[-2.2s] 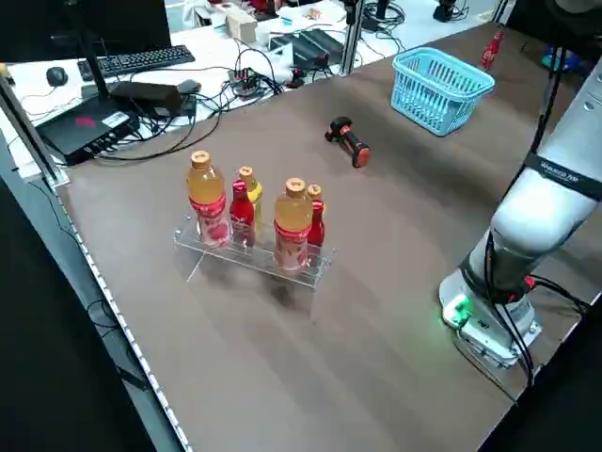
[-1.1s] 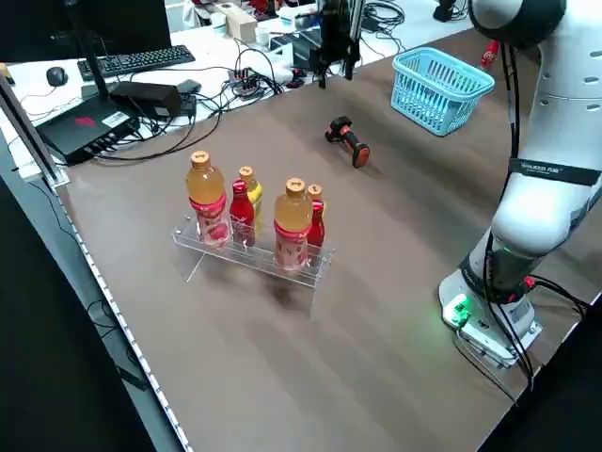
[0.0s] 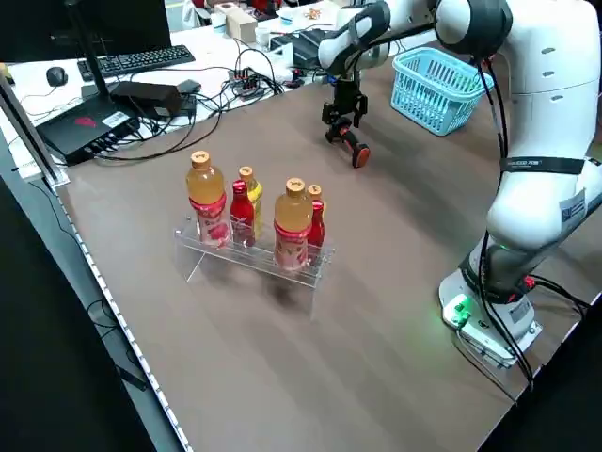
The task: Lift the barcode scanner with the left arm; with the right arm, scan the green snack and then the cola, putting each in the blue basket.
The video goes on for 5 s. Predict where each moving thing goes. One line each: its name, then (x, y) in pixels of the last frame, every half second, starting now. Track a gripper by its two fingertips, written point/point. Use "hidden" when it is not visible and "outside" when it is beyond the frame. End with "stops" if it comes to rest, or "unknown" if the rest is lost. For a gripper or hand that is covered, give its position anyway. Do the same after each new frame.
black and orange barcode scanner: (347, 141) (347, 141) (347, 141) (347, 141) (347, 141) (347, 133) (355, 115) (389, 74) (417, 42) (431, 34) (444, 26)
green snack packet: hidden hidden hidden hidden hidden hidden hidden hidden (468, 22) (461, 27) (454, 32)
left gripper: (333, 133)/(357, 126) (334, 137)/(357, 131) (336, 142)/(357, 136) (337, 145)/(357, 138) (341, 144)/(353, 139) (341, 137)/(353, 132) (350, 120)/(361, 115) (383, 78)/(393, 73) (411, 46)/(420, 40) (425, 37)/(434, 32) (439, 29)/(448, 24)
right gripper: outside outside outside outside outside outside outside outside (473, 17)/(479, 21) (465, 22)/(471, 25) (457, 26)/(463, 30)

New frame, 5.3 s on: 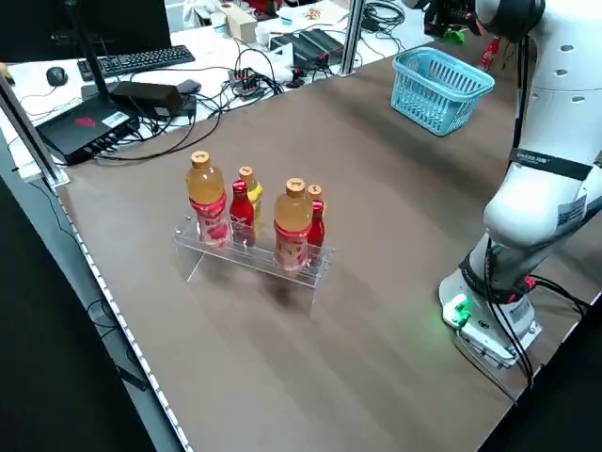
black and orange barcode scanner: (452, 21) (452, 20) (452, 20) (427, 35) (398, 53) (381, 63) (378, 66) (379, 67) stops
green snack packet: (450, 36) (451, 36) (451, 36) (441, 51) (430, 69) (426, 83) (430, 93) stops
left gripper: (449, 24)/(457, 19) (449, 23)/(457, 18) (449, 23)/(457, 18) (423, 39)/(431, 34) (393, 58)/(401, 52) (376, 70)/(383, 64) (373, 74)/(381, 67) (374, 75)/(382, 69) stops
right gripper: (451, 29)/(458, 33) (452, 29)/(459, 33) (452, 29)/(459, 33) (443, 45)/(449, 48) (431, 63)/(437, 66) (424, 70)/(431, 74) (422, 66)/(432, 71) outside outside outside outside

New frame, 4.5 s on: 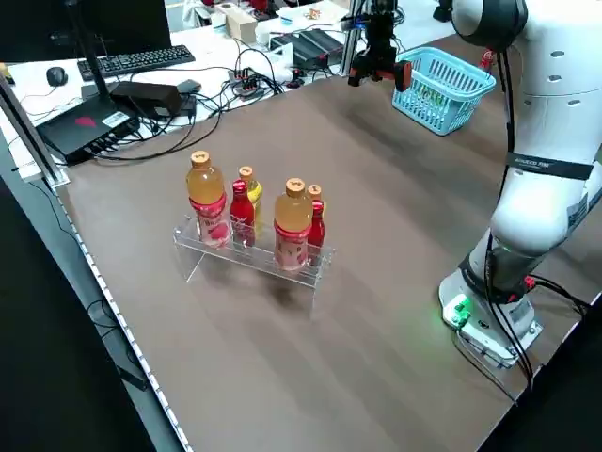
black and orange barcode scanner: (381, 71) (381, 71) (381, 72) (381, 72) (382, 72) (384, 70) (389, 66) (425, 38) (447, 24) (455, 22) (463, 20)
red cola bottle: (490, 52) (490, 52) (490, 52) (490, 52) (490, 52) (490, 52) hidden (486, 32) (485, 32) (482, 32) (479, 32)
left gripper: (375, 79)/(383, 73) (375, 80)/(383, 73) (375, 81)/(383, 74) (376, 81)/(383, 74) (377, 80)/(384, 74) (379, 79)/(386, 72) (384, 75)/(392, 68) (421, 44)/(428, 38) (442, 30)/(450, 24) (450, 27)/(458, 22) (459, 25)/(466, 19)

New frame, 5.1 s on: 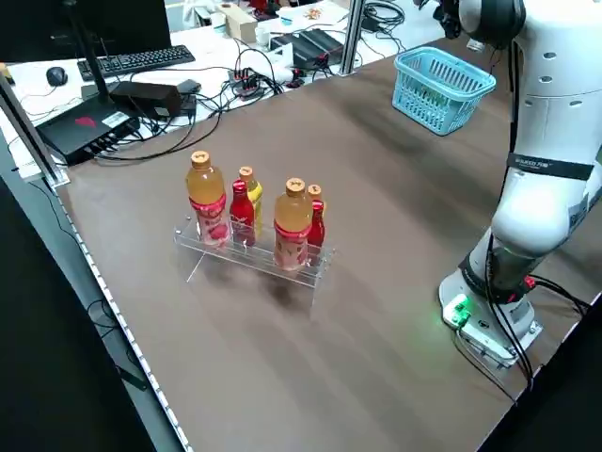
black and orange barcode scanner: (464, 20) (464, 19) (465, 19) (466, 19) (466, 19) (466, 19) (466, 19) (466, 18) (466, 17) (444, 35) (415, 59)
red cola bottle: (479, 32) (478, 32) (478, 33) (478, 33) (477, 31) (477, 31) (477, 32) (477, 33) (477, 34) (475, 39) (472, 47)
left gripper: (460, 24)/(468, 19) (461, 24)/(468, 19) (461, 24)/(469, 18) (462, 24)/(469, 18) (462, 24)/(469, 18) (462, 24)/(469, 18) (462, 23)/(469, 18) (462, 23)/(469, 17) (462, 22)/(469, 16) (440, 40)/(448, 34) (410, 65)/(418, 59)

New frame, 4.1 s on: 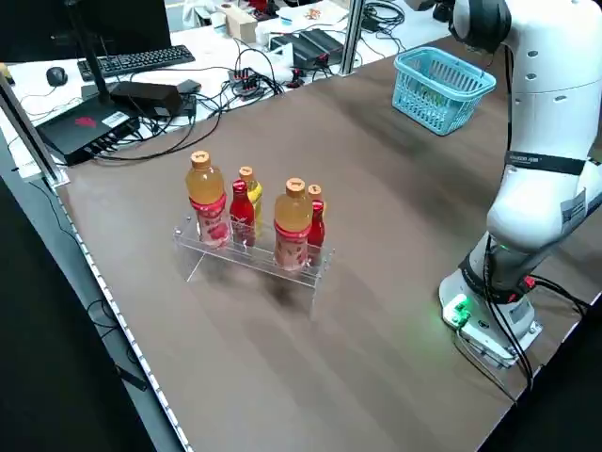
black and orange barcode scanner: (466, 17) (436, 41) (407, 65) (378, 90) (355, 127) (352, 138) (350, 149) (348, 157) stops
red cola bottle: (477, 34) (474, 41) (471, 49) (468, 57) (458, 77) (456, 82) (453, 87) stops
left gripper: (462, 22)/(469, 16) (432, 47)/(440, 41) (402, 72)/(410, 65) (373, 98)/(381, 91) (350, 134)/(359, 128) (346, 142)/(359, 136) (341, 151)/(359, 144) (338, 149)/(359, 143) (340, 108)/(363, 103) (342, 67)/(366, 64) (344, 40)/(371, 38)
right gripper: outside outside outside outside (454, 66)/(466, 70) (453, 71)/(464, 75) (451, 76)/(463, 80) (450, 79)/(462, 82) (450, 72)/(461, 74) (450, 66)/(460, 67) outside

